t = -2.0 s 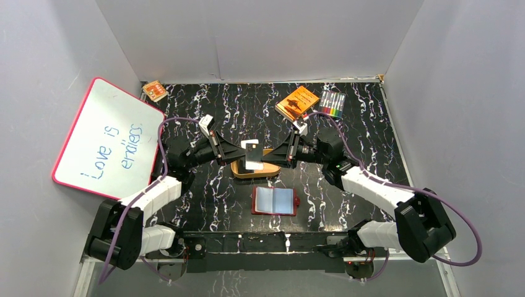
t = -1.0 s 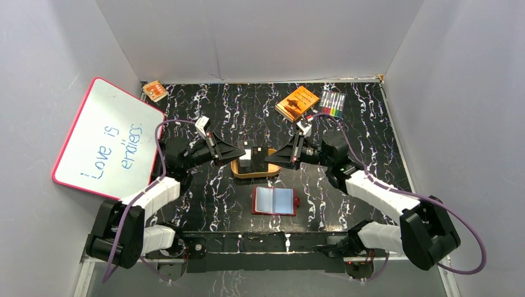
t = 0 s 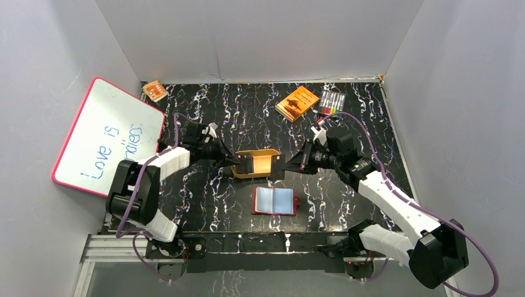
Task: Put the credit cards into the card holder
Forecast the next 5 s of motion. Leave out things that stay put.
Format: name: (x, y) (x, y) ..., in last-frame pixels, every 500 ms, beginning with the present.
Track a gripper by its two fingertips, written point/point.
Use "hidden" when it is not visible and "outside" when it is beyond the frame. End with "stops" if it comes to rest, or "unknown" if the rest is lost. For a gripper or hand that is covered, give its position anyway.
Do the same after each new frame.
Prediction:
black credit card: (277, 167) (278, 168) (279, 182) (279, 195) (279, 200) (278, 201) (277, 200) (274, 200) (272, 200) (269, 200) (265, 199)
robot's left gripper: (238, 163)/(239, 162) (236, 163)/(242, 158) (233, 164)/(248, 157) (247, 194)/(261, 190) (249, 199)/(260, 196) (252, 199)/(260, 197) (252, 199)/(258, 198) stops
robot's right gripper: (283, 167)/(283, 167) (283, 167)/(283, 167) (285, 179)/(285, 179) (285, 196)/(285, 196) (283, 198)/(283, 198) (283, 200)/(283, 200) (281, 199)/(281, 199) (280, 199)/(280, 199) (276, 201)/(276, 201) stops

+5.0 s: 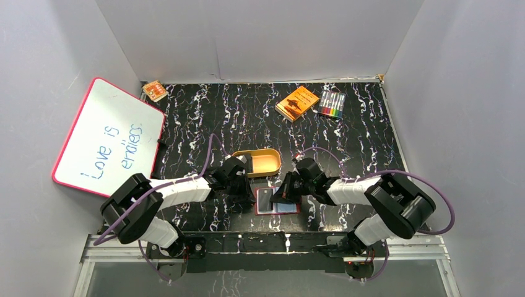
robot's left gripper: (254, 201)/(255, 200) (255, 201)/(256, 200) (254, 201)/(255, 200) (249, 199)/(250, 199) (259, 184)/(263, 183) (223, 169)/(240, 165) (207, 175)/(227, 168) (209, 178)/(228, 172) (210, 181)/(229, 176) stops
robot's right gripper: (271, 199)/(271, 199) (270, 199)/(273, 200) (272, 195)/(280, 197) (275, 195)/(279, 196) (286, 194)/(295, 195) (267, 173)/(284, 174) (253, 150)/(268, 152) (251, 151)/(262, 152) (251, 159)/(261, 160) (248, 162)/(255, 163) (250, 164)/(253, 164)

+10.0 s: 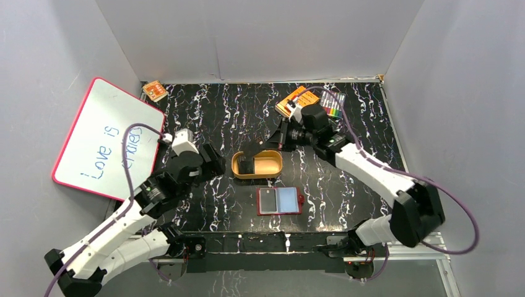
black credit card: (253, 149) (265, 167) (273, 178) (273, 179) (270, 165) (268, 158) (268, 156) (268, 156) (276, 165) (291, 184) (299, 198)
robot's left gripper: (204, 165)/(225, 159) (251, 154)/(263, 166) (266, 182)/(266, 189) (268, 182)/(268, 182) (265, 168)/(265, 168) (265, 162)/(265, 163) (265, 161)/(265, 162) (265, 160)/(265, 160) (258, 161)/(266, 162) (249, 190)/(269, 190) (268, 194)/(286, 195)
robot's right gripper: (262, 146)/(262, 146) (282, 169)/(282, 169) (283, 175)/(283, 175) (283, 179)/(283, 169) (287, 171)/(291, 160) (276, 157)/(278, 155) (274, 153)/(274, 152) (273, 153)/(273, 153) (278, 153)/(278, 153) (297, 191)/(297, 191) (303, 197)/(303, 197)

